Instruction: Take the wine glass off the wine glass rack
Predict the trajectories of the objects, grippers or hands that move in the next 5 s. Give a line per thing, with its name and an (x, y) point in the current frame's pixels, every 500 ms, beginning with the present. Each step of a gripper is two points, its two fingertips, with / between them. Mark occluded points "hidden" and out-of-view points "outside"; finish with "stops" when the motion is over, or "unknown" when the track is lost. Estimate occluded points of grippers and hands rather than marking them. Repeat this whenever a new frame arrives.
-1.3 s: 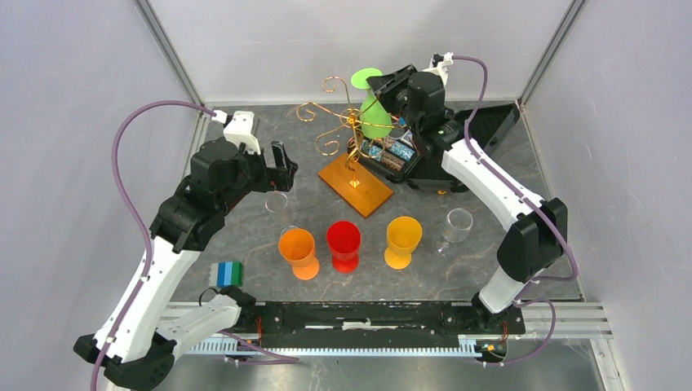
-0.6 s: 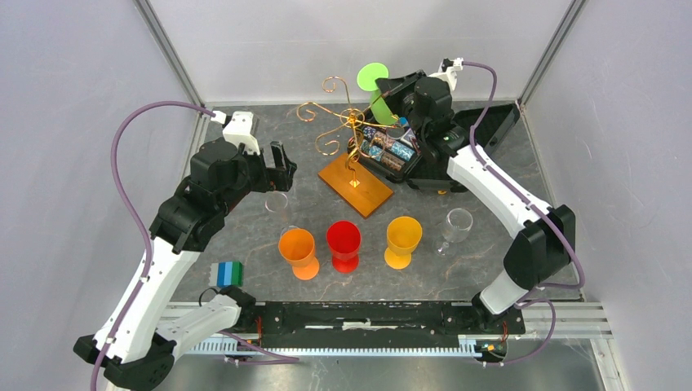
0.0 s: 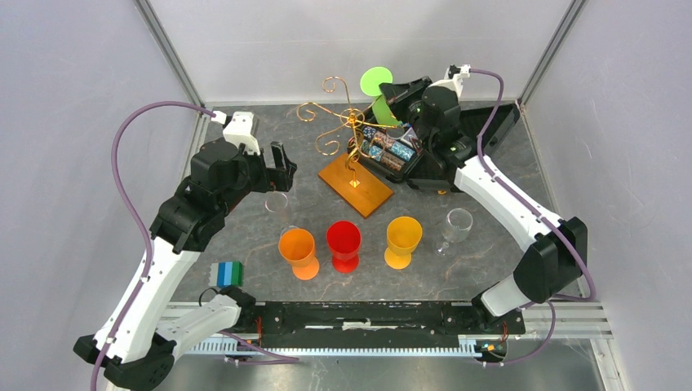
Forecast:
green plastic wine glass: (383, 100) (360, 96) (353, 74) (367, 49) (400, 75) (383, 116) (378, 132) (373, 136) (367, 138) (359, 134) (280, 118)
robot's left gripper: (260, 162)/(294, 165) (259, 162)/(294, 165) (258, 160)/(292, 163) (264, 157)/(297, 159) (311, 138)/(331, 143) (343, 122)/(347, 117) (349, 121)/(347, 118) (339, 137)/(337, 138) (338, 147)/(338, 147) (336, 148)/(336, 148) (289, 130)/(289, 130)
robot's right gripper: (383, 85)/(383, 85) (364, 86)/(364, 86) (359, 68)/(359, 68) (367, 51)/(367, 51) (423, 88)/(423, 88) (415, 133)/(415, 133) (420, 141)/(420, 141) (426, 137)/(426, 137) (420, 133)/(420, 133) (417, 131)/(412, 132) (428, 134)/(417, 137)

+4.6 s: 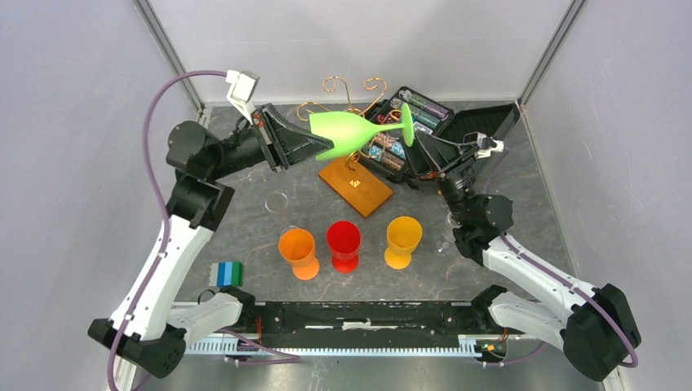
green plastic wine glass: (357, 133) (275, 120) (271, 143) (310, 162) (328, 185) (326, 202) (323, 208) (322, 212) stops
robot's left gripper: (332, 141)/(332, 141) (267, 131)/(267, 131) (276, 150)/(276, 150) (308, 167)/(308, 167) (327, 194)/(327, 194) (327, 208)/(327, 208) (323, 215)/(323, 216) (326, 218)/(326, 218) (328, 220)/(329, 221) (328, 204)/(335, 211) (272, 164)/(308, 179)
robot's right gripper: (415, 132)/(402, 135) (435, 135)/(427, 137) (461, 141)/(457, 144) (463, 145)/(461, 149) (463, 146)/(462, 151) (466, 147)/(464, 152) (465, 148)/(464, 154) (467, 148)/(465, 154) (469, 148)/(467, 154) (469, 148)/(467, 154) (470, 149)/(482, 158)

